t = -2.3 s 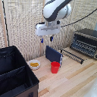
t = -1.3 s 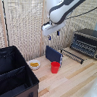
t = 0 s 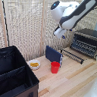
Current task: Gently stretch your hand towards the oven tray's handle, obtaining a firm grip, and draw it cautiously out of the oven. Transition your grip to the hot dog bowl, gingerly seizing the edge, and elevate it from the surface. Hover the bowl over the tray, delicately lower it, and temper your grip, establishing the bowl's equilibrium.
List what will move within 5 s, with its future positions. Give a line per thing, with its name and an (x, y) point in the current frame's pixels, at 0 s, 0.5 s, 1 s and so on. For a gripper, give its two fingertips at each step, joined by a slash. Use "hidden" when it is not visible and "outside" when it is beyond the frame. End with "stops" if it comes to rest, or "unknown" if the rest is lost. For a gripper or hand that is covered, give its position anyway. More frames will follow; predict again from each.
dark ridged oven tray: (90, 43) (90, 43) (90, 43) (90, 43) (90, 43) (90, 43) (90, 43) (90, 43) (90, 43) (90, 43) (86, 44)
gripper: (70, 31)/(64, 37) (75, 31)/(70, 38) (79, 33)/(74, 40) (82, 35)/(77, 42) (82, 39)/(78, 45) (83, 40)/(79, 46) (85, 42)/(82, 48) (86, 44)/(84, 48) (87, 46)/(87, 46) (85, 46)/(85, 47) (80, 48)/(79, 48)

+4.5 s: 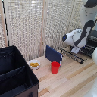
dark ridged oven tray: (90, 43) (86, 44) (84, 45) stops
gripper: (85, 46)/(85, 47) (80, 48)/(79, 48) (78, 49)/(76, 52) (76, 42)/(73, 48) (74, 34)/(71, 41) (71, 31)/(68, 38) (70, 29)/(65, 36) (66, 32)/(60, 38) (62, 36)/(56, 41) (57, 39)/(50, 42) (52, 42)/(44, 45)

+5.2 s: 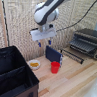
white bowl with hot dog: (34, 65) (34, 65) (34, 65) (34, 65) (34, 65) (34, 64) (33, 63) (33, 59) (33, 51) (36, 40) (41, 33)
gripper: (50, 44)/(41, 46) (44, 49)/(35, 49) (43, 53)/(35, 54) (44, 57)/(36, 58) (43, 61)/(35, 62) (44, 64)/(36, 65) (41, 65)/(38, 65) (39, 61)/(38, 61) (40, 50)/(39, 50) (43, 39)/(42, 39) (48, 34)/(47, 34)

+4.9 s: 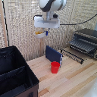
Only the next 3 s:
white bowl with hot dog: (40, 34) (48, 30) (59, 30) (68, 33) (74, 37) (79, 42) (82, 43)
gripper: (47, 35)/(46, 35) (55, 31)/(55, 31) (65, 32)/(65, 31) (74, 34)/(73, 34) (81, 39)/(80, 39) (86, 43)/(85, 43) (89, 44)/(88, 44)

